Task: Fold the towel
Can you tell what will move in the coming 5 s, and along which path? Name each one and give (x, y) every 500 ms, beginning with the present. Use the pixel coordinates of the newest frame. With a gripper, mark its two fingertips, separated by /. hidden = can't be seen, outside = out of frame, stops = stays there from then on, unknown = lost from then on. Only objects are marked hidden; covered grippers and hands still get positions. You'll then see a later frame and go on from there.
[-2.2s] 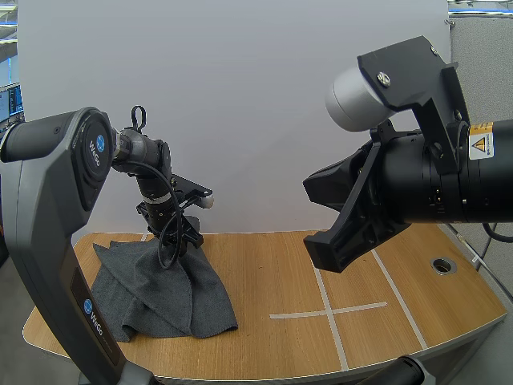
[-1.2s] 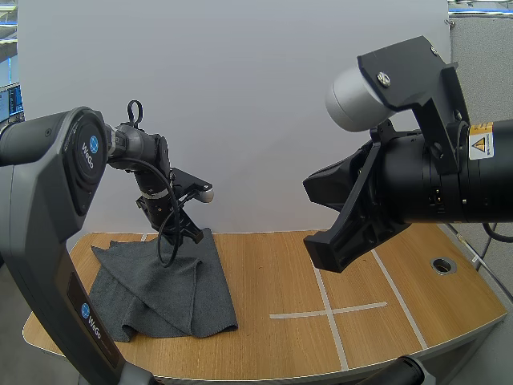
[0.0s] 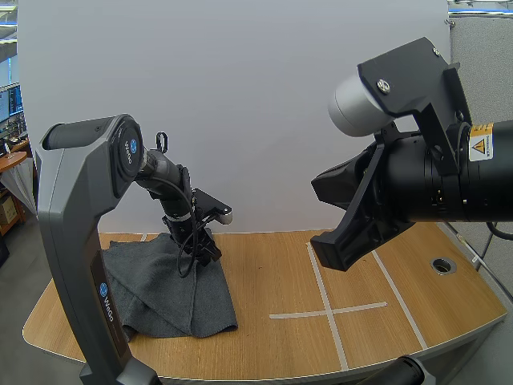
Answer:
left gripper: (199, 265)/(209, 261) (197, 265)/(208, 261) (199, 266)/(205, 264) (198, 267)/(202, 265) (186, 268)/(189, 267) (168, 270)/(170, 269) (147, 274)/(150, 274) (121, 290)/(123, 289) (106, 306)/(108, 305) (97, 313)/(100, 312) (91, 317)/(95, 314)
right gripper: (317, 195)/(313, 185) (317, 195)/(313, 185) (317, 195)/(313, 185) (317, 195)/(313, 185) (317, 195)/(313, 185) (316, 195)/(312, 185) (315, 195)/(311, 185) (313, 195)/(310, 185) (309, 195)/(306, 185) (305, 195)/(302, 185) (303, 196)/(299, 185)

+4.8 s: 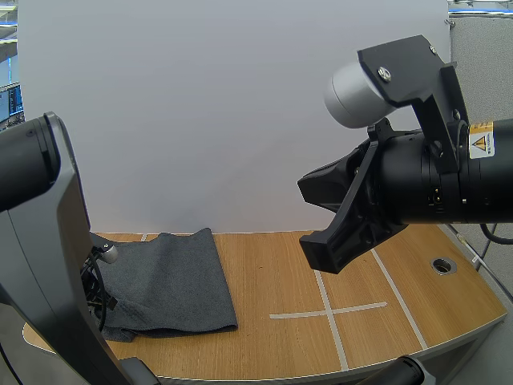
left gripper: (92, 317)/(95, 316) (92, 312)/(99, 308) (98, 301)/(109, 295) (106, 279)/(117, 275) (104, 277)/(114, 273) (99, 278)/(107, 276) (96, 282)/(101, 280) (100, 302)/(103, 301) stops
right gripper: (303, 196)/(299, 185) (299, 208)/(295, 198) (289, 238)/(285, 230) (259, 258)/(256, 252) (237, 280)/(234, 275) (224, 293)/(220, 288) (217, 293)/(215, 289) (216, 294)/(213, 290) (220, 295)/(217, 291) (224, 297)/(221, 293) (219, 298)/(216, 294)

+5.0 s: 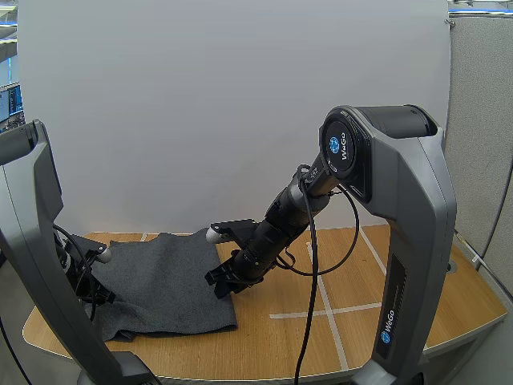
dark gray towel: (160, 288) (160, 288) (161, 288) (165, 289) (171, 290) (190, 290) (223, 288) (239, 288) (244, 287) stops
left gripper: (100, 305)/(103, 304) (100, 305)/(103, 304) (100, 305)/(103, 304) (101, 306)/(104, 305) (110, 306)/(113, 305) (134, 303)/(136, 302) (167, 298)/(169, 297) (187, 299)/(190, 298) (194, 284)/(197, 282) (192, 245)/(195, 243) (192, 275)/(195, 274)
right gripper: (219, 298)/(216, 294) (216, 300)/(213, 296) (219, 301)/(216, 297) (230, 298)/(227, 294) (240, 293)/(236, 289) (261, 289)/(258, 285) (300, 281)/(296, 277) (317, 282)/(314, 278) (317, 272)/(314, 268) (301, 242)/(299, 237) (297, 229)/(295, 225)

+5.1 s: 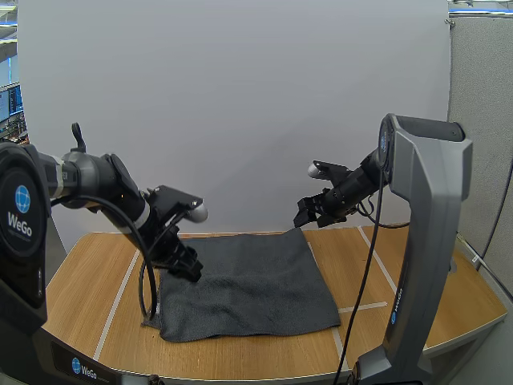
dark gray towel: (244, 286) (244, 286) (244, 286) (244, 287) (244, 287) (250, 286) (255, 286) (253, 284) (247, 283) (239, 284) (231, 284)
left gripper: (192, 282)/(195, 280) (181, 301)/(184, 299) (176, 311)/(180, 310) (175, 312)/(178, 311) (173, 312)/(176, 312) (170, 310)/(174, 309) (168, 307)/(172, 306) (154, 299)/(158, 297) (131, 289)/(137, 287) (110, 282)/(116, 279) (93, 276)/(101, 273)
right gripper: (297, 226)/(294, 222) (293, 237)/(291, 233) (282, 237)/(280, 233) (290, 240)/(287, 236) (298, 243)/(295, 240) (319, 245)/(317, 242) (327, 242)/(324, 238) (299, 226)/(297, 223) (267, 220)/(264, 217) (235, 224)/(233, 221) (211, 228)/(208, 226)

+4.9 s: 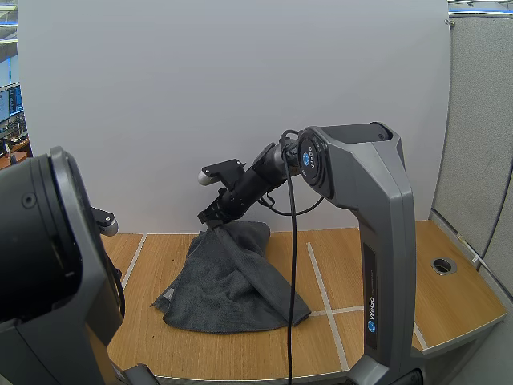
left gripper: (92, 277)/(100, 274) (101, 276)/(111, 272) (114, 279)/(124, 273) (118, 280)/(129, 273) (120, 278)/(131, 271) (122, 276)/(133, 269) (124, 276)/(135, 268) (129, 275)/(140, 267) (137, 273)/(149, 263) (149, 273)/(162, 258) (153, 273)/(167, 257)
right gripper: (210, 227)/(208, 225) (209, 231)/(206, 227) (202, 223)/(198, 217) (209, 209)/(206, 201) (241, 201)/(237, 194) (259, 216)/(253, 208) (264, 231)/(257, 222) (274, 254)/(269, 245) (289, 282)/(286, 272) (301, 288)/(299, 277) (309, 265)/(309, 254)

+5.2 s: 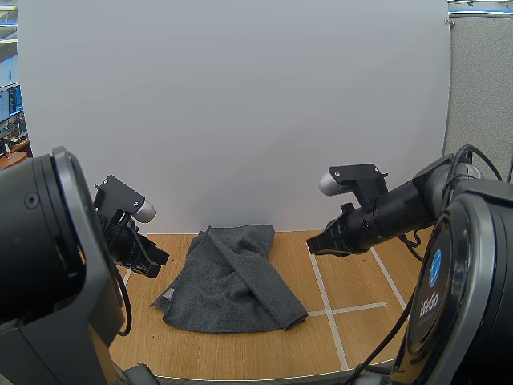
left gripper: (153, 273)/(168, 257) (153, 272)/(168, 256) (153, 272)/(168, 256) (153, 272)/(168, 255) (153, 271)/(168, 254) (172, 274)/(189, 257) (208, 294)/(231, 278) (226, 313)/(253, 299) (227, 321)/(254, 310) (250, 316)/(269, 308) (258, 316)/(279, 305)
right gripper: (312, 253)/(313, 242) (314, 248)/(321, 238) (320, 250)/(331, 238) (326, 251)/(341, 239) (331, 256)/(348, 242) (331, 260)/(349, 244) (330, 264)/(348, 249) stops

